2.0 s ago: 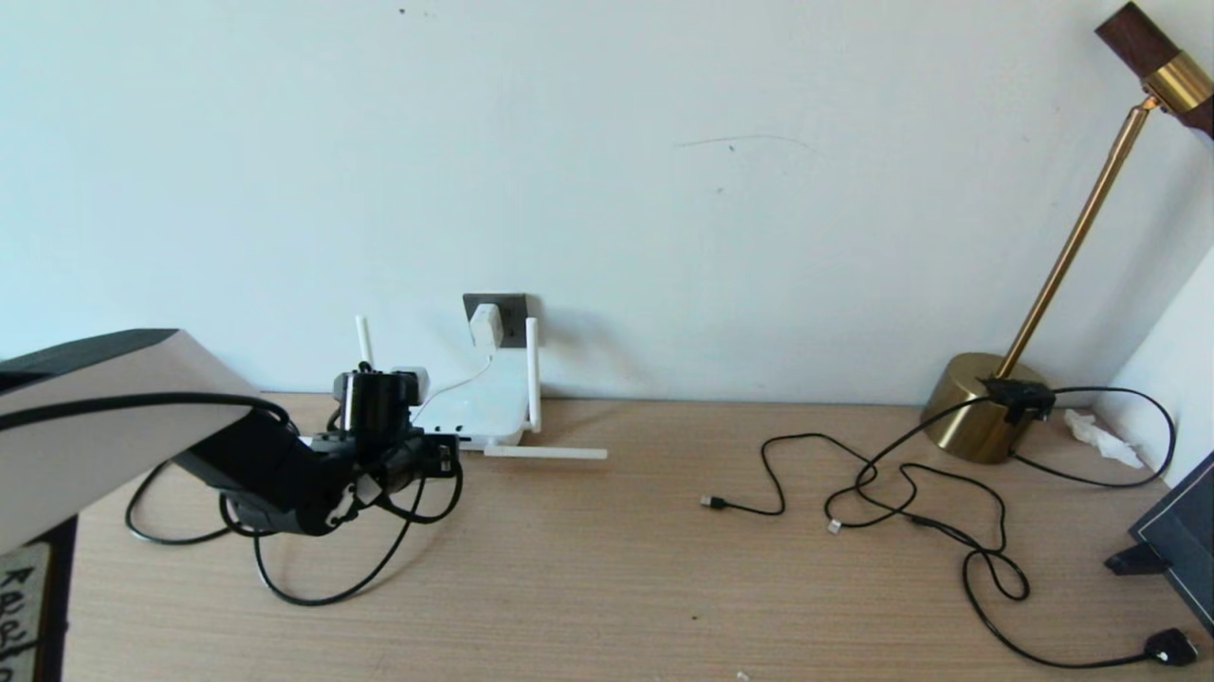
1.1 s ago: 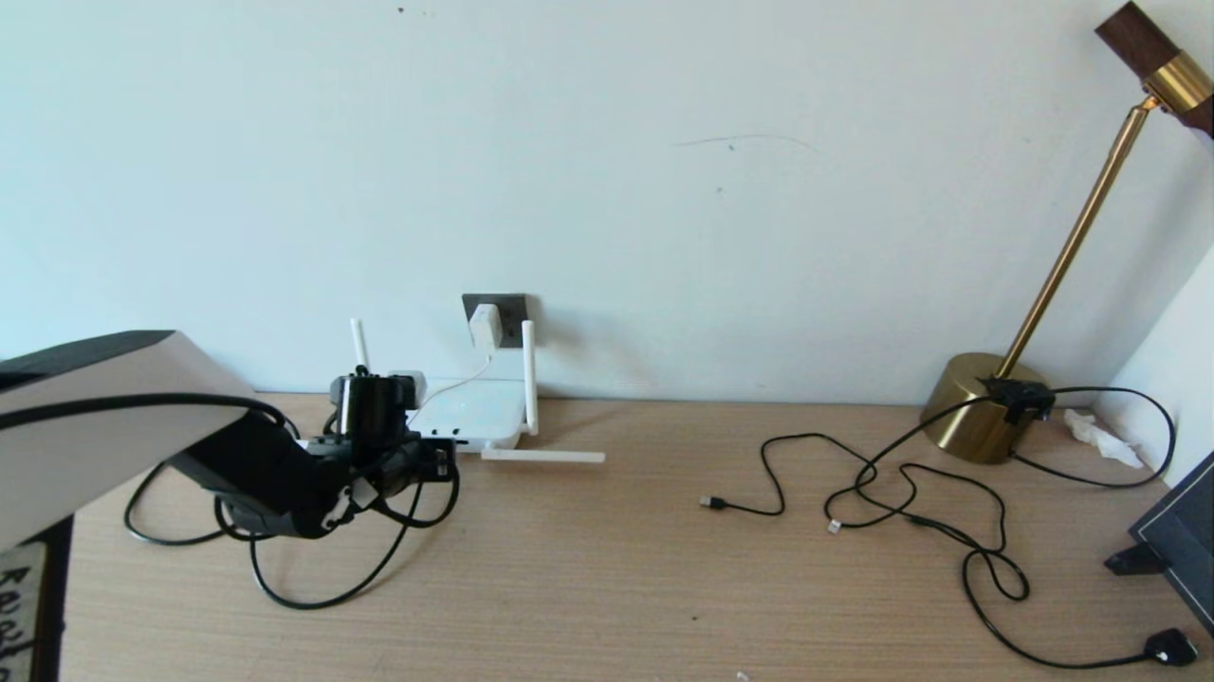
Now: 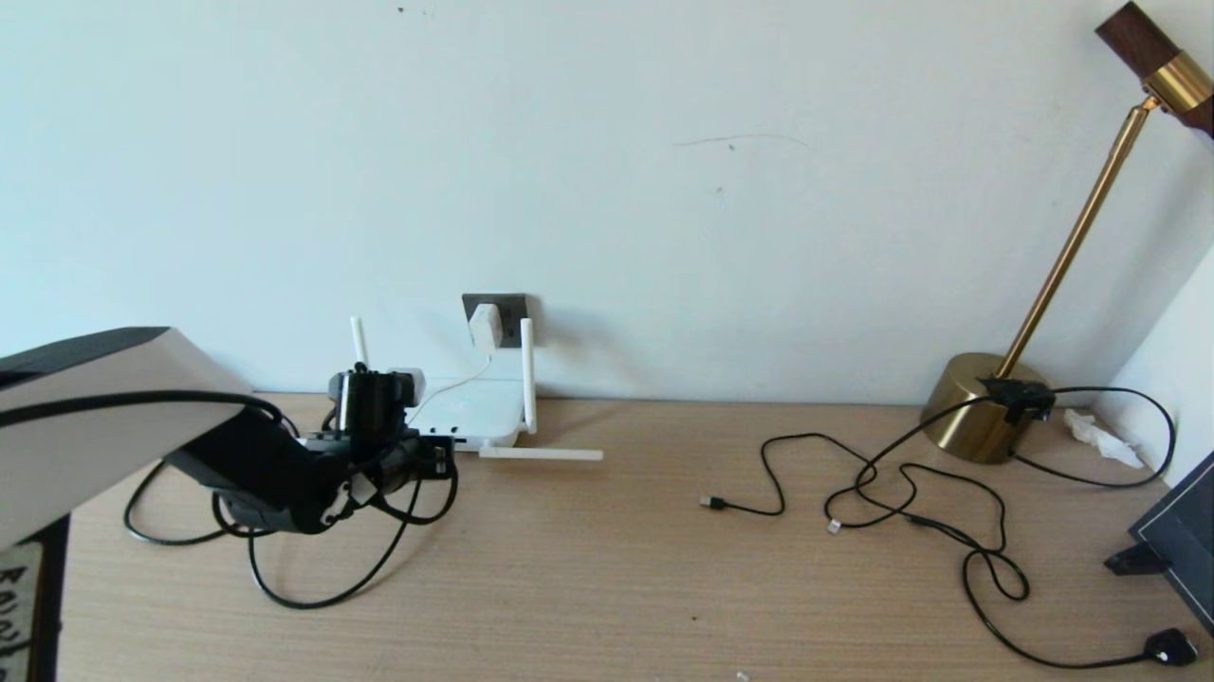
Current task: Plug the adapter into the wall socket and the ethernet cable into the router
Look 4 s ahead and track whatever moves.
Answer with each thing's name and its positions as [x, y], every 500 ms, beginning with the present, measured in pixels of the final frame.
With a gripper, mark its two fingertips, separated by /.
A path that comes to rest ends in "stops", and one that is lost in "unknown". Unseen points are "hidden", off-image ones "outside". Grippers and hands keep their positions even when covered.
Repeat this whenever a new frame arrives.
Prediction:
robot's left gripper: [415, 444]/[423, 444] [398, 443]/[445, 446] [403, 406]/[448, 410] [256, 279]/[261, 279] outside outside outside outside outside

